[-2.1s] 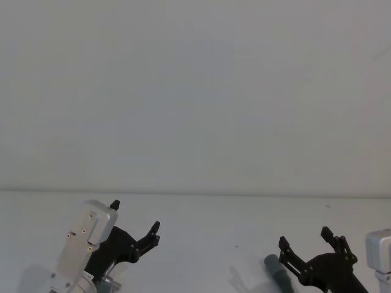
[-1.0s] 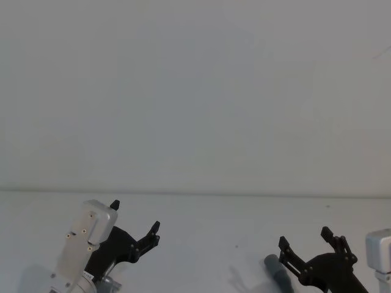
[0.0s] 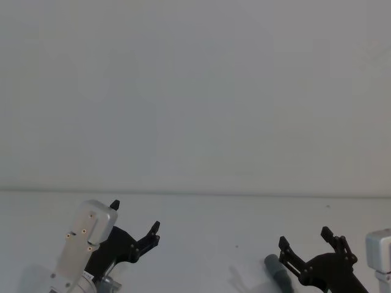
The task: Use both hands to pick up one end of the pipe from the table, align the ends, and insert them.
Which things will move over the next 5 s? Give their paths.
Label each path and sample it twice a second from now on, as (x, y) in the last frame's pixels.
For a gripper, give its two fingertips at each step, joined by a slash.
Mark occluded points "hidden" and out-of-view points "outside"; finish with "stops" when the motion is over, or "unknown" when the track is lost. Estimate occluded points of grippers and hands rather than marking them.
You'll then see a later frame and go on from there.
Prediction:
left gripper: (117, 201)/(158, 222) (117, 201)/(158, 222) (117, 201)/(158, 222) (116, 202)/(157, 223) (109, 211)/(149, 231) (99, 229)/(141, 247) (92, 242)/(135, 259) (81, 258)/(126, 271) (75, 283)/(120, 292) (78, 292)/(123, 292) (82, 289)/(128, 292)

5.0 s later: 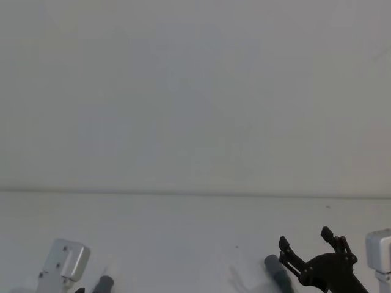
left gripper: (82, 289)/(128, 292) (78, 286)/(124, 292) (71, 282)/(118, 288) (67, 280)/(114, 287) (66, 283)/(112, 290) (69, 288)/(114, 292) (75, 291)/(119, 292) (78, 292)/(120, 292) outside outside outside

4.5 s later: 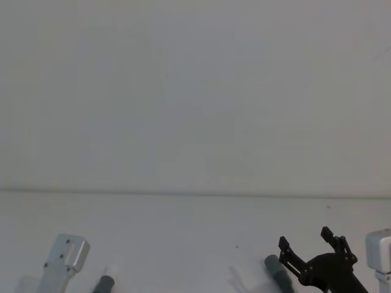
right gripper: (282, 237)/(324, 228) (282, 238)/(324, 228) (282, 238)/(324, 229) (282, 243)/(323, 233) (280, 255)/(320, 245) (276, 268)/(315, 258) (273, 274)/(311, 262) (271, 277)/(309, 266) (270, 281)/(307, 269) (269, 284)/(307, 273) (270, 287)/(305, 277)

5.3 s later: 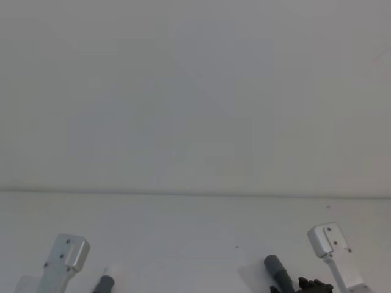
gray pipe with white tip: (103, 287) (103, 287) (103, 287) (103, 287) (110, 284) (117, 276) (126, 269) (136, 274) (145, 281) (154, 289) hidden
gray pipe with socket end: (281, 278) (280, 278) (282, 277) (282, 277) (280, 276) (278, 275) (276, 278) (273, 286) (262, 288) (252, 291) hidden
left gripper: outside outside outside outside (101, 287)/(116, 292) (106, 276)/(121, 283) (114, 266)/(129, 276) (122, 269)/(136, 281) (127, 279)/(140, 286) (131, 289)/(143, 291) outside
right gripper: (272, 287)/(301, 278) (280, 286)/(294, 281) (282, 286)/(293, 281) (282, 286)/(293, 281) (280, 284)/(292, 280) (280, 283)/(291, 278) (280, 288)/(290, 282) (280, 292)/(290, 289) outside outside outside

